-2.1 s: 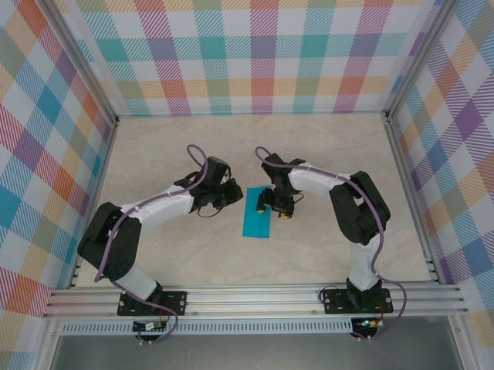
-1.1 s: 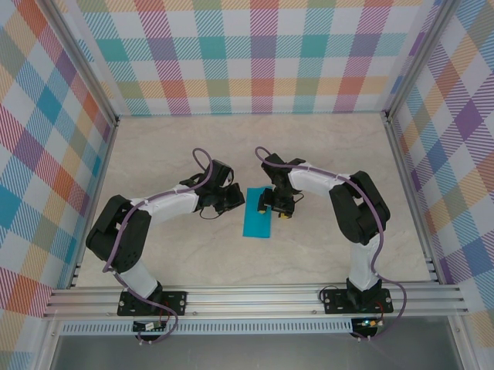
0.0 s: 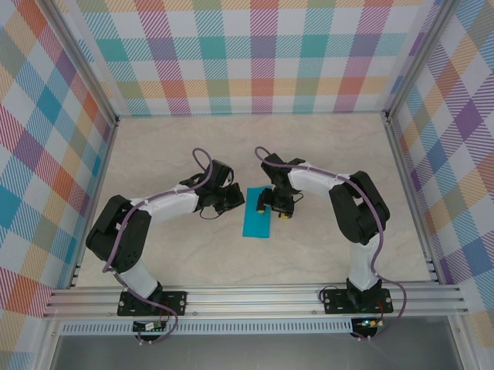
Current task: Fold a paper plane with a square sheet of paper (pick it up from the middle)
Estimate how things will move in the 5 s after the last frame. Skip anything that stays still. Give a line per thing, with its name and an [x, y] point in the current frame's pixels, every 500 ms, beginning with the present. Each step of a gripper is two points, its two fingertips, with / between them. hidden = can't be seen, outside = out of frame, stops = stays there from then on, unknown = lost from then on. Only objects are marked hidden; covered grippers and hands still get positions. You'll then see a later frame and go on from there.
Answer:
robot's left gripper: [242, 202]/[242, 202] [242, 203]/[243, 203] [244, 204]/[245, 204] [251, 206]/[251, 206] stops
robot's right gripper: [263, 212]/[280, 216] [263, 212]/[280, 216] [264, 212]/[280, 216] [264, 212]/[280, 216] [262, 211]/[280, 215] [266, 197]/[270, 199] [260, 206]/[262, 208] [266, 217]/[268, 218] [267, 217]/[268, 218] [266, 221]/[267, 221] [263, 222]/[264, 222]

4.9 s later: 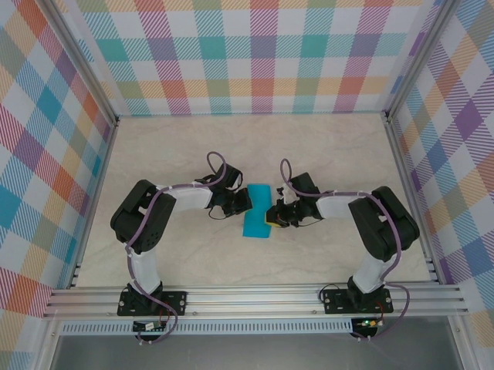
robot's right gripper: [264, 222]/[265, 222] [265, 229]/[266, 230] [264, 231]/[265, 231] [265, 233]/[265, 233] [265, 238]/[266, 238] [263, 224]/[264, 225] [265, 227]/[266, 227] [266, 217]/[266, 218] [265, 205]/[266, 206] [266, 208]/[267, 208] [266, 197]/[266, 198]

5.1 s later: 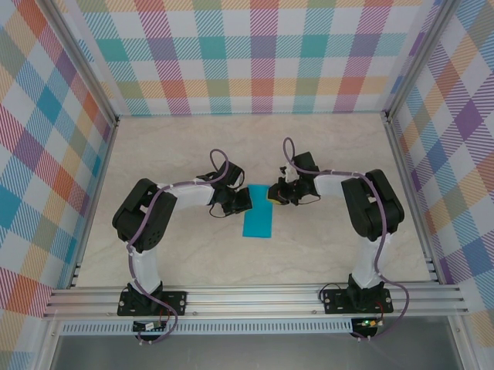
robot's right gripper: [266, 199]/[267, 199] [266, 194]/[267, 194] [267, 195]/[268, 195] [269, 190]/[269, 190] [269, 190]/[269, 190] [268, 188]/[269, 188] [268, 188]/[269, 189] [269, 186]/[270, 187] [264, 229]/[265, 229] [266, 232]/[267, 233] [264, 236]/[265, 237]

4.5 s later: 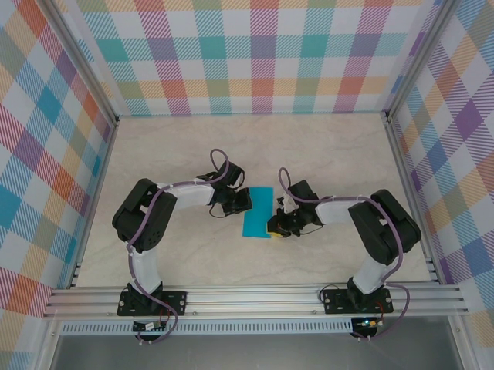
robot's left gripper: [250, 209]/[250, 209] [250, 209]/[250, 209] [246, 208]/[249, 207] [237, 211]/[246, 207] [240, 210]/[249, 205] [240, 212]/[249, 207] [241, 213]/[250, 208] [242, 215]/[252, 210] [244, 215]/[253, 211] [246, 216]/[253, 212] [248, 213]/[255, 209]
robot's right gripper: [266, 232]/[267, 233] [264, 236]/[265, 237] [267, 229]/[270, 230] [265, 218]/[272, 220] stops

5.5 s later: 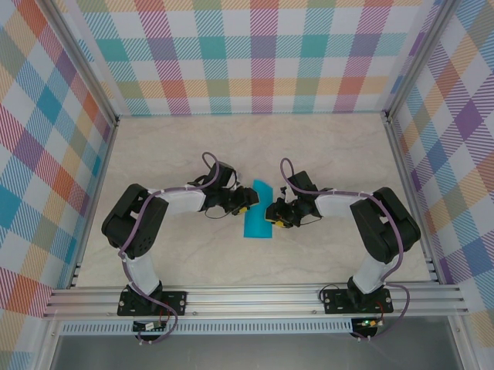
robot's left gripper: [251, 207]/[259, 202] [253, 203]/[261, 198] [254, 205]/[262, 199] [253, 208]/[259, 203] [253, 210]/[254, 209] [252, 211]/[253, 210] [252, 211]/[253, 210] [252, 210]/[253, 209] [252, 210]/[254, 208] [251, 211]/[254, 209] [236, 204]/[245, 199]
robot's right gripper: [266, 218]/[272, 222] [267, 218]/[273, 222] [267, 218]/[273, 221] [268, 216]/[274, 220] [254, 229]/[270, 226] [241, 238]/[257, 228] [245, 233]/[256, 226] [248, 231]/[256, 225] [249, 228]/[254, 225] [255, 227]/[255, 226] [265, 219]/[265, 219]

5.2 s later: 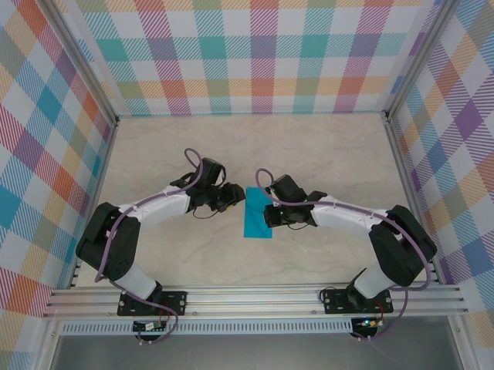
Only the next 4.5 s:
robot's left gripper: [236, 203]/[244, 198] [244, 206]/[250, 203] [248, 210]/[254, 208] [254, 210]/[257, 208] [255, 213]/[258, 211] [255, 214]/[257, 213] [255, 214]/[257, 213] [255, 212]/[258, 210] stops

